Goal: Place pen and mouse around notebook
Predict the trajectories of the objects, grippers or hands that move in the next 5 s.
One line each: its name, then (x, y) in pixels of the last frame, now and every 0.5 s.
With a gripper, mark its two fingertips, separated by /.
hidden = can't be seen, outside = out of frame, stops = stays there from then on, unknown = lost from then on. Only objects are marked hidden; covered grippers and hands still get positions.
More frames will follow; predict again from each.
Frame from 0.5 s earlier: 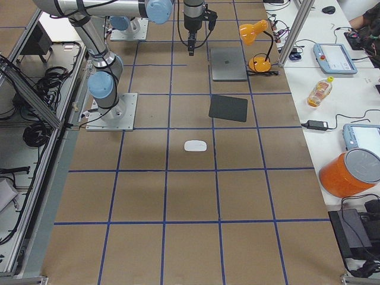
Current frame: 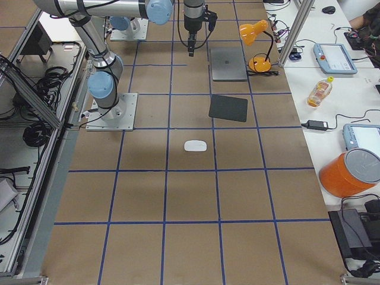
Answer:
white computer mouse: (195, 145) (195, 145) (195, 145) (195, 145) (195, 145) (195, 145) (195, 145) (195, 145) (198, 144) (201, 142) (209, 135)
pink pen: hidden hidden hidden hidden (191, 11) (191, 11) (191, 11) (191, 11) (191, 12) (191, 14) (192, 21)
right gripper: (191, 56)/(191, 53) (191, 73)/(191, 69) (191, 91)/(191, 87) (198, 122)/(198, 117) (203, 147)/(203, 140) (200, 150)/(200, 142) (197, 152)/(197, 143) (197, 154)/(197, 144) (199, 152)/(199, 142) (203, 149)/(203, 140) (211, 141)/(211, 132)
left gripper: outside outside outside outside outside outside (191, 14)/(191, 9) (191, 12)/(191, 9) (191, 13)/(191, 11) (192, 16)/(191, 13) (193, 22)/(190, 20)

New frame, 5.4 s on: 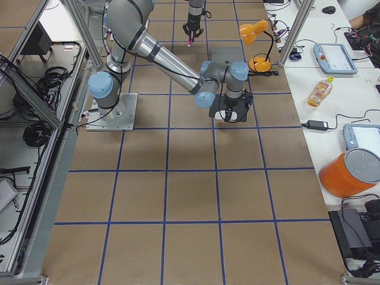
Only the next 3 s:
white computer mouse: (226, 115) (228, 112) (231, 109) stops
pink pen: (191, 39) (193, 48) (195, 56) (197, 62) stops
right gripper: (227, 121)/(227, 113) (230, 117)/(229, 109) (232, 114)/(232, 106) (231, 105)/(230, 98) (219, 84)/(219, 78) (209, 67)/(209, 63) (204, 61)/(204, 57)
left gripper: (193, 39)/(189, 39) (197, 48)/(191, 47) (201, 56)/(192, 55) (204, 62)/(194, 61) outside outside outside

